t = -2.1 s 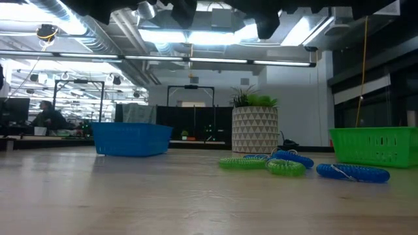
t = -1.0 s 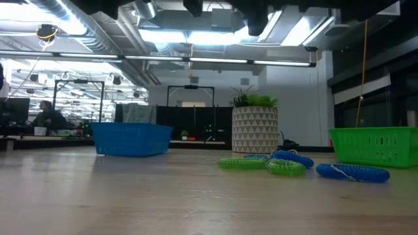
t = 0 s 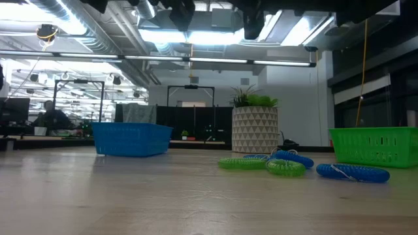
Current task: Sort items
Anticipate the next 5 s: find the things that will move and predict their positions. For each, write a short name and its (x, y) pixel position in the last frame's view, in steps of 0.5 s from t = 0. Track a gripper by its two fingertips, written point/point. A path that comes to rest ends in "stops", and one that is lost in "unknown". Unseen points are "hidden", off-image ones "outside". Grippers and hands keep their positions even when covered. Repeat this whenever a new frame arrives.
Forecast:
green coil bracelet: hidden (208, 1) (230, 7) (277, 33) (338, 93) (394, 112) hidden hidden hidden hidden hidden
robot's left gripper: outside outside (217, 4)/outside (212, 22)/(208, 5) (212, 26)/(210, 12) (213, 35)/(212, 27) (213, 45)/(214, 39) (213, 48)/(215, 42) (215, 44)/(215, 36) (214, 33)/(211, 22) (215, 40)/(214, 29)
robot's right gripper: outside outside (226, 0)/(226, 2) (274, 33)/(274, 35) (336, 90)/(336, 91) (391, 109)/(391, 110) (377, 109)/(380, 109) (373, 108)/(379, 109) (338, 92)/(346, 99) (281, 34)/(284, 48) (239, 23)/(241, 39)

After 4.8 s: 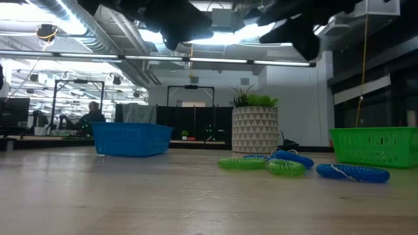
green coil bracelet: (243, 163) (243, 163) (243, 163) (243, 163) (243, 163) (245, 163) (247, 162) (252, 161) (248, 160) (242, 165) (243, 165)
robot's left gripper: (214, 35)/(212, 24) (216, 45)/(216, 35) (222, 85)/(224, 80) (228, 103)/(231, 100) (226, 112)/(228, 107) (220, 147)/(220, 147) (225, 155)/(229, 158) (222, 170)/(226, 171) (224, 172)/(224, 172) (223, 127)/(223, 127) (231, 117)/(230, 116)
robot's right gripper: (255, 24)/(258, 39) (236, 38)/(238, 55) (240, 50)/(243, 66) (264, 99)/(273, 107) (260, 95)/(269, 104) (259, 94)/(268, 103) (259, 93)/(267, 103) (259, 93)/(267, 102) (259, 93)/(267, 103) (256, 88)/(264, 99) (253, 84)/(261, 96)

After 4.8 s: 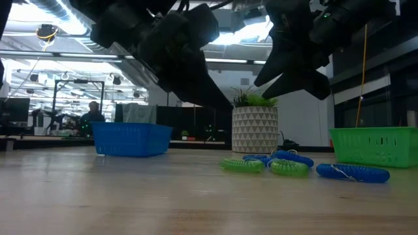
green coil bracelet: (243, 166) (243, 164) (244, 163) (234, 158) (218, 150) (202, 142) (215, 114) (229, 86) (234, 77) (237, 78) (247, 88)
robot's left gripper: (231, 112)/(231, 112) (244, 122)/(242, 123) (241, 163)/(239, 168) (228, 178)/(229, 179) (213, 171)/(213, 171) (203, 132)/(204, 132) (213, 92)/(213, 92) (226, 75)/(226, 75) (234, 62)/(235, 61) (234, 62)/(236, 61) (226, 74)/(231, 72)
robot's right gripper: (253, 84)/(261, 96) (254, 85)/(261, 96) (255, 85)/(262, 96) (255, 85)/(262, 96) (255, 84)/(261, 96) (243, 66)/(249, 80) (239, 61)/(244, 74) (239, 64)/(244, 75) (239, 67)/(245, 78) (241, 87)/(242, 88) (242, 88)/(243, 88)

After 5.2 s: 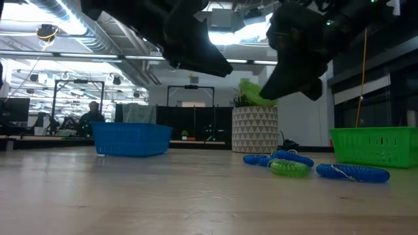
green coil bracelet: (257, 93) (270, 55) (280, 16) (320, 31) (375, 75) (393, 106) (380, 105) hidden hidden hidden hidden
robot's left gripper: (227, 74)/(232, 71) (226, 77)/(230, 74) (226, 78)/(230, 74) (226, 77)/(230, 74) (226, 77)/(230, 74) (226, 77)/(230, 74) (226, 77)/(230, 74) (226, 77)/(229, 74) (226, 77)/(229, 74) (233, 84)/(235, 83) (240, 91)/(239, 89)
robot's right gripper: (258, 98)/(258, 98) (272, 63)/(273, 64) (281, 28)/(281, 29) (320, 42)/(320, 43) (398, 95)/(399, 95) (400, 108)/(401, 108) (387, 107)/(388, 107) (386, 107)/(389, 107) (369, 103)/(373, 105) (306, 61)/(309, 68) (288, 38)/(289, 46)

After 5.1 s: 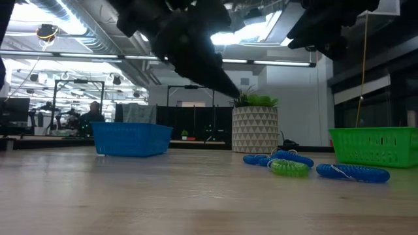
blue coil bracelet: (257, 159) (257, 159) (260, 159) (250, 156) (241, 153) (233, 128) (227, 88) (210, 73) (195, 67) (185, 65) (168, 66)
robot's left gripper: (240, 96)/(238, 95) (250, 142)/(246, 144) (257, 161)/(252, 165) (254, 170)/(250, 173) (248, 164)/(247, 164) (232, 135)/(232, 135) (231, 78)/(230, 77) (201, 59)/(201, 59) (195, 59)/(195, 59) (189, 60)/(189, 59) (165, 60)/(165, 59)
robot's right gripper: (288, 37)/(289, 45) (287, 36)/(288, 44) (289, 38)/(289, 46) (288, 38)/(289, 45) (289, 39)/(291, 47) (301, 33)/(301, 42) (304, 40)/(304, 48) (294, 68)/(294, 75) (297, 34)/(290, 43) (347, 17)/(336, 27) (358, 50)/(348, 57)

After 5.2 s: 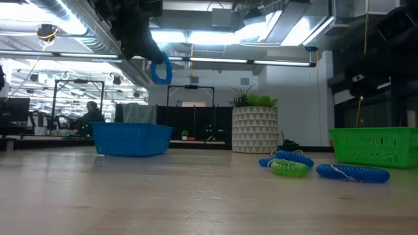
blue plastic basket: (132, 139) (132, 139) (132, 139) (134, 139) (138, 139) (153, 140) (205, 141) (214, 142) stops
robot's left gripper: (163, 62)/(163, 61) (150, 78)/(150, 77) (144, 87)/(145, 86) (122, 96)/(124, 93) (83, 119)/(81, 120) (119, 149)/(118, 150) (188, 128)/(188, 129) (232, 84)/(231, 83) (268, 101)/(268, 101) (291, 138)/(291, 142) (293, 159)/(291, 164)
robot's right gripper: (364, 58)/(353, 64) (352, 74)/(345, 77) stops

